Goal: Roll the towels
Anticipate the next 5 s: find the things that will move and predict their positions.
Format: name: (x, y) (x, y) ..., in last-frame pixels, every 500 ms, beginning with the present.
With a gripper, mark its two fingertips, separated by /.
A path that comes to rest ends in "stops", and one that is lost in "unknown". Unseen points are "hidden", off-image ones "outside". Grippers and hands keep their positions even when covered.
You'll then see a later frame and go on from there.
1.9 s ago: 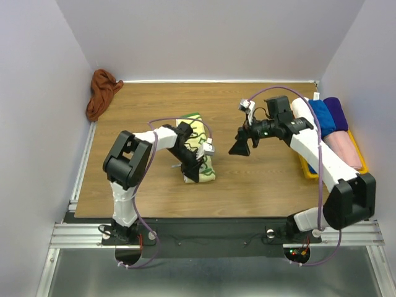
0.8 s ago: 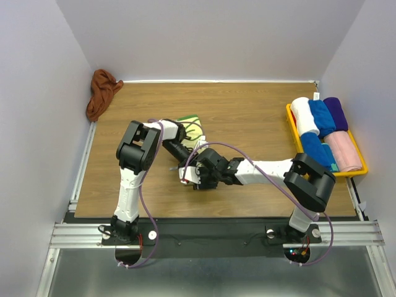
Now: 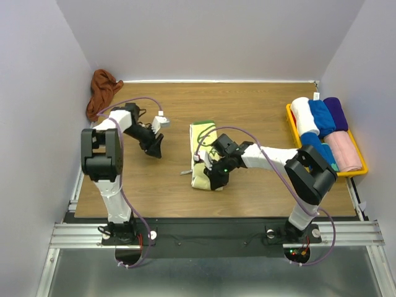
yellow-green patterned towel: (205, 156) (210, 162) (210, 162) (208, 160) (205, 157) (207, 158) (202, 160) (201, 160) (201, 162) (202, 167) (202, 167)
robot's left gripper: (159, 151)/(162, 157) (175, 157)/(178, 174) (203, 180)/(199, 200) (205, 186)/(204, 190) (209, 190)/(208, 194) (208, 185)/(208, 187) (203, 186)/(203, 187) (201, 186)/(202, 187) (197, 181)/(198, 183) (151, 130)/(160, 142) (148, 117)/(162, 133)
robot's right gripper: (212, 189)/(212, 188) (211, 194)/(211, 194) (212, 193)/(212, 193) (212, 191)/(212, 191) (214, 160)/(218, 156) (236, 152)/(243, 141) (220, 184)/(223, 166) (209, 194)/(208, 177) (207, 187)/(207, 186) (208, 195)/(208, 194) (206, 193)/(207, 193)

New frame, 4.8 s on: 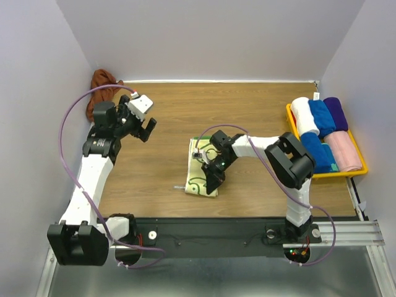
yellow-green patterned towel: (202, 167) (202, 167) (202, 167) (202, 167) (204, 167) (202, 161) (200, 161) (199, 162) (197, 160) (200, 160) (197, 166)
robot's left gripper: (138, 110)/(154, 125) (185, 162)/(188, 184) (198, 178)/(196, 197) (201, 185)/(200, 191) (201, 185)/(201, 190) (202, 180)/(202, 183) (199, 181)/(199, 183) (198, 181)/(198, 182) (196, 178)/(197, 180) (172, 149)/(174, 157) (164, 146)/(170, 162)
robot's right gripper: (207, 193)/(207, 193) (207, 193)/(207, 193) (208, 192)/(208, 192) (210, 187)/(211, 188) (219, 156)/(223, 157) (233, 157)/(239, 148) (212, 181)/(213, 161) (204, 192)/(202, 174) (201, 180)/(200, 178) (202, 180)/(202, 178) (198, 184)/(199, 183)

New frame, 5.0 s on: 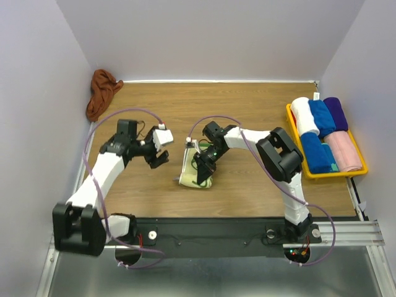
yellow-green patterned towel: (197, 166) (197, 167) (198, 168) (199, 167) (200, 166) (199, 166) (198, 168) (197, 167) (204, 172) (205, 176) (206, 177)
robot's left gripper: (163, 145)/(169, 160) (189, 173)/(187, 193) (195, 174)/(193, 188) (198, 182)/(198, 188) (198, 176)/(198, 180) (199, 176)/(200, 178) (198, 179)/(198, 180) (194, 175)/(195, 177) (172, 146)/(175, 155) (188, 163)/(188, 181) (203, 175)/(201, 191)
robot's right gripper: (198, 184)/(199, 183) (200, 186)/(200, 186) (201, 186)/(201, 186) (203, 171)/(207, 172) (221, 138)/(227, 134) (216, 171)/(220, 155) (206, 189)/(204, 170) (202, 178)/(202, 175) (210, 183)/(210, 180) (208, 186)/(208, 185) (210, 189)/(210, 188)

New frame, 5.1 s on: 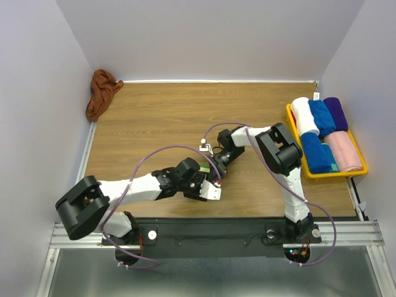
robot's left gripper: (203, 178)/(201, 190) (207, 185)/(206, 188) (208, 180)/(208, 182) (209, 183)/(210, 184) (207, 183)/(208, 184) (200, 177)/(202, 179) (166, 143)/(173, 156) (187, 163)/(190, 184) (199, 165)/(198, 185) (201, 172)/(199, 192) (202, 180)/(202, 184)
robot's right gripper: (210, 188)/(210, 188) (212, 179)/(214, 177) (237, 150)/(241, 142) (228, 174)/(231, 159) (216, 190)/(217, 174) (214, 185)/(214, 179) (212, 185)/(213, 180) (212, 185)/(212, 182) (212, 189)/(213, 187) stops

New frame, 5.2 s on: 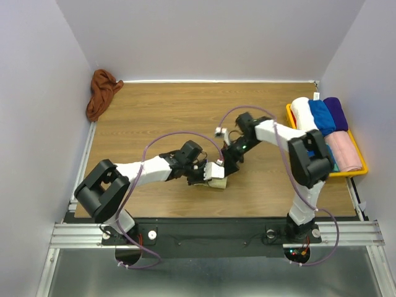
yellow-green patterned towel: (211, 179) (213, 176) (212, 176) (211, 178) (209, 179) (213, 182) (274, 152) (333, 131) (336, 146) (333, 151) (334, 152)
robot's left gripper: (205, 178)/(205, 182) (208, 175)/(208, 178) (208, 175)/(208, 178) (207, 178)/(206, 180) (205, 179)/(204, 182) (183, 152)/(186, 162) (169, 116)/(179, 131) (175, 126)/(184, 138) (176, 126)/(185, 139) (174, 125)/(184, 138) (172, 124)/(183, 135)
robot's right gripper: (223, 176)/(225, 168) (232, 170)/(236, 153) (218, 185)/(220, 168) (214, 183)/(218, 166) (215, 181)/(216, 175) (218, 185)/(220, 179) (258, 136)/(264, 133) (341, 144)/(349, 144) (331, 158)/(338, 158) (326, 159)/(340, 159) (331, 152)/(349, 150)

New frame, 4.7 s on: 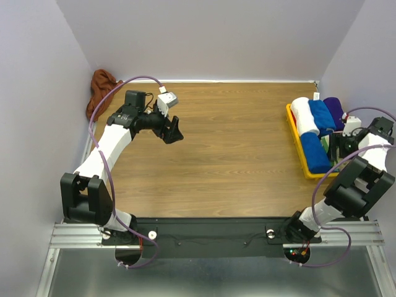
rust-brown towel: (102, 93) (102, 93) (102, 93) (102, 93) (102, 93) (102, 93) (102, 93) (102, 93) (114, 100) (135, 112) (155, 123)
robot's left gripper: (173, 125)/(184, 137) (172, 122)/(183, 133) (135, 92)/(153, 98) (98, 90)/(116, 90) (96, 99)/(112, 99) (108, 101)/(108, 101) (117, 98)/(125, 100) (94, 95)/(106, 97) (104, 102)/(104, 102) (151, 107)/(151, 107) (181, 157)/(183, 165)
robot's right gripper: (327, 157)/(343, 156) (334, 148)/(350, 147) (324, 130)/(344, 127) (289, 121)/(307, 116) (288, 124)/(305, 120) (288, 126)/(306, 122) (287, 126)/(305, 122) (287, 126)/(304, 122) (287, 127)/(305, 124) (282, 126)/(299, 122) (275, 132)/(289, 128)

